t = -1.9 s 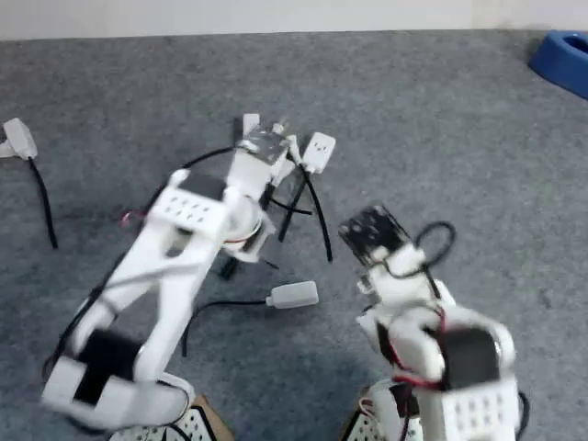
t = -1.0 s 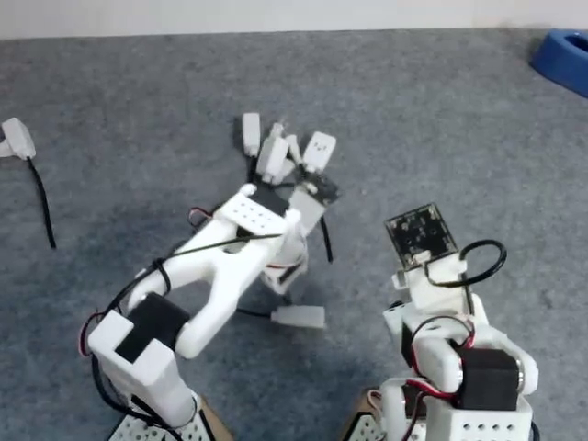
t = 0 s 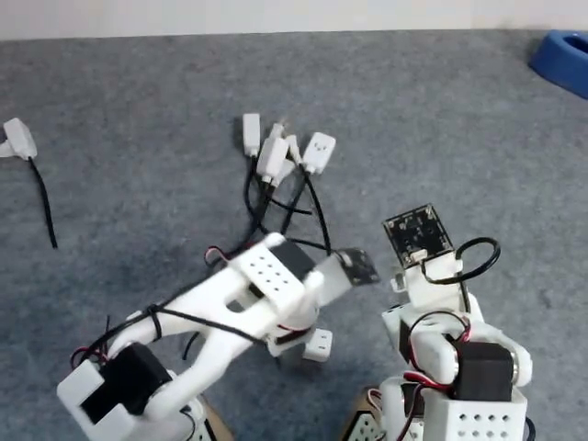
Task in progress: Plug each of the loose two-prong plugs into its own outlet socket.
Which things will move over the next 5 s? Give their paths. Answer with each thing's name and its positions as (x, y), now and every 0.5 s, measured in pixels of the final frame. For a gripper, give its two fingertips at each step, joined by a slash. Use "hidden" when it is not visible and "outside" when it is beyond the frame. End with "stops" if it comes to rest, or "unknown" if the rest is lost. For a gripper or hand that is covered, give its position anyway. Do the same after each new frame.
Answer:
white outlet socket with black cord: (300, 340) (300, 339) (301, 339) (302, 339) (306, 346) (306, 346) (306, 346) (309, 343) (278, 294) stops
white two-prong plug with black cord: hidden hidden hidden (404, 338) (408, 336) (407, 336) (439, 329) (443, 327) (443, 327) (426, 327) (394, 322)
left gripper: (280, 367)/(293, 326) (291, 367)/(299, 326) (301, 360)/(304, 325) (305, 334)/(306, 320) (311, 342)/(312, 329) (315, 342)/(317, 323) (306, 369)/(312, 333) (316, 364)/(316, 333) (284, 311)/(282, 280) (282, 326)/(282, 280) (271, 276)/(246, 247)
right gripper: (396, 288)/(409, 283) (396, 288)/(409, 283) (399, 288)/(412, 283) (406, 290)/(418, 285) (396, 290)/(409, 286) (396, 290)/(409, 286) (443, 283)/(456, 283) (445, 280)/(458, 280) (445, 280)/(458, 280) (425, 281)/(438, 280) (382, 283)/(394, 278)

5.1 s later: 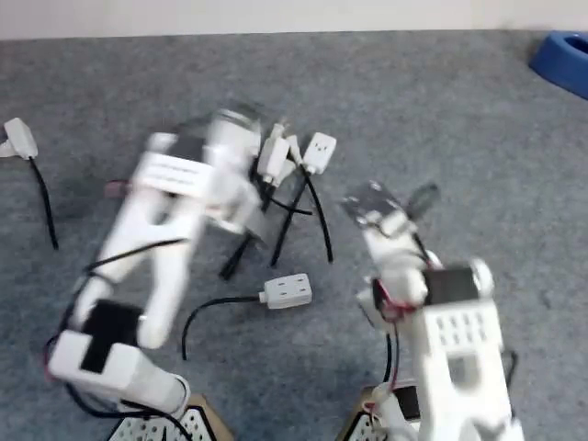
white two-prong plug with black cord: (384, 320) (296, 303) (291, 276) (287, 293) (282, 311) (283, 319) (280, 326) (281, 326) (306, 322) (306, 323) (300, 325)
left gripper: (266, 246)/(228, 230) (158, 246)/(112, 250) (195, 235)/(147, 239) (218, 253)/(172, 262) (241, 271)/(198, 285) (241, 270)/(199, 285) (245, 285)/(207, 294) (254, 289)/(216, 299) (250, 280)/(213, 296) (242, 270)/(202, 285) (249, 279)/(210, 293)
right gripper: (367, 283)/(379, 277) (266, 283)/(275, 274) (270, 257)/(280, 248) (267, 271)/(277, 262) (265, 286)/(275, 277) (262, 288)/(272, 279) (256, 294)/(266, 285) (258, 292)/(268, 283) (269, 286)/(279, 277) (268, 298)/(278, 288) (262, 300)/(272, 291)

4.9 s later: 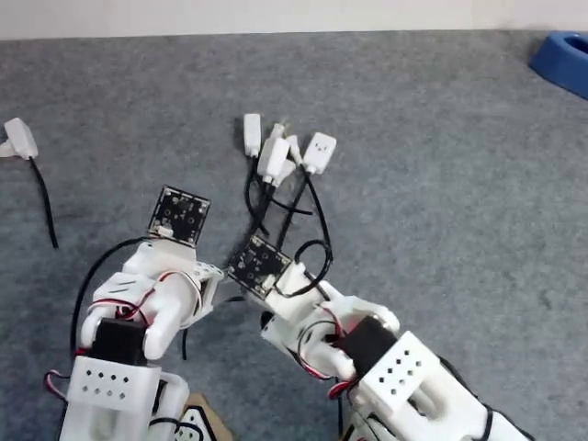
white two-prong plug with black cord: (301, 327) (294, 317) (280, 299) (274, 285) (280, 279) (274, 273) (274, 274) (274, 275) (276, 267) (310, 232) (380, 236)
left gripper: (250, 281)/(211, 294) (244, 273)/(204, 289) (248, 269)/(206, 288) (243, 262)/(198, 281) (222, 248)/(171, 268) (182, 235)/(127, 256) (121, 228)/(72, 249) (92, 222)/(47, 247) (99, 219)/(51, 245) (142, 222)/(87, 245) (182, 226)/(124, 250)
right gripper: (264, 301)/(274, 292) (254, 293)/(265, 284) (260, 295)/(274, 278) (290, 297)/(300, 271) (332, 295)/(331, 260) (286, 280)/(289, 248) (268, 287)/(270, 259) (259, 286)/(260, 266) (258, 274)/(260, 260) (285, 236)/(289, 223) (353, 231)/(359, 220)

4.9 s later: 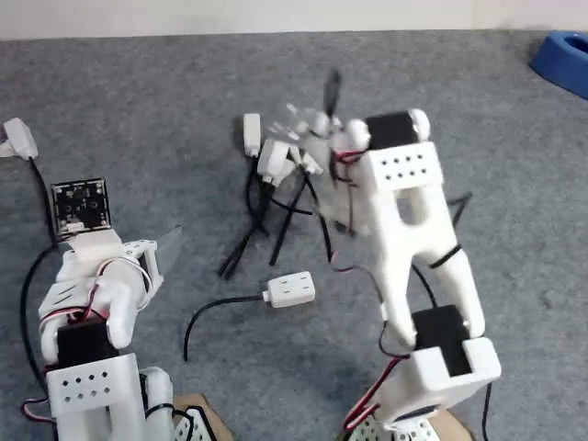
white two-prong plug with black cord: (381, 230) (375, 263) (369, 290) (369, 290) (369, 290) (369, 290) (369, 291) (365, 293) (342, 306) (320, 318) (309, 323)
left gripper: (182, 226)/(124, 250) (182, 228)/(125, 251) (182, 230)/(126, 252) (182, 230)/(126, 252) (182, 230)/(126, 252) (182, 230)/(126, 252) (182, 230)/(126, 252) (187, 232)/(131, 253) (211, 241)/(155, 259) (235, 251)/(179, 264) (255, 277)/(201, 279)
right gripper: (354, 224)/(359, 213) (352, 259)/(359, 249) (351, 288)/(358, 277) (351, 287)/(358, 277) (351, 287)/(358, 277) (351, 287)/(358, 277) (349, 287)/(358, 277) (345, 286)/(354, 277) (319, 291)/(328, 282) (293, 296)/(302, 287) (281, 296)/(291, 287)

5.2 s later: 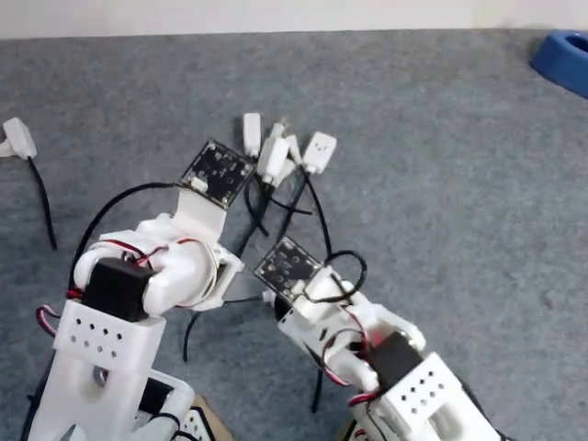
white two-prong plug with black cord: (309, 323) (300, 320) (289, 316) (286, 317) (282, 320) (276, 319) (269, 312) (289, 316) (309, 311) (311, 294) (300, 308)
left gripper: (263, 292)/(210, 287) (264, 294)/(211, 289) (263, 290)/(210, 286) (244, 261)/(188, 268) (246, 273)/(192, 274) (249, 272)/(196, 274) (269, 275)/(220, 277) (269, 266)/(220, 270) (230, 241)/(180, 252) (195, 219)/(147, 237) (233, 248)/(185, 258)
right gripper: (280, 295)/(290, 286) (275, 292)/(285, 283) (274, 292)/(284, 282) (273, 292)/(283, 283) (266, 293)/(276, 284) (261, 291)/(271, 282) (267, 287)/(277, 278) (268, 286)/(278, 277) (281, 284)/(292, 274) (277, 268)/(287, 259) (264, 274)/(274, 265)

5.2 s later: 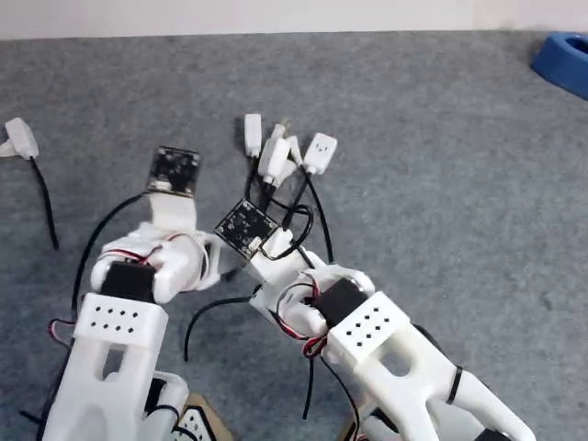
white two-prong plug with black cord: (296, 314) (299, 299) (253, 242) (198, 255) (198, 255) (198, 255) (198, 255) (198, 255) (196, 255) (198, 253) (207, 243)
left gripper: (248, 260)/(200, 266) (254, 259)/(207, 266) (257, 266)/(208, 271) (231, 237)/(184, 253) (233, 230)/(184, 250) (226, 240)/(180, 247) (219, 251)/(175, 244) (207, 260)/(179, 242) (221, 266)/(203, 247) (224, 271)/(211, 250) (223, 255)/(221, 241)
right gripper: (259, 277)/(269, 267) (261, 277)/(274, 262) (266, 273)/(289, 246) (279, 288)/(300, 252) (281, 300)/(303, 268) (319, 289)/(346, 263) (357, 278)/(389, 258) (376, 281)/(411, 263) stops

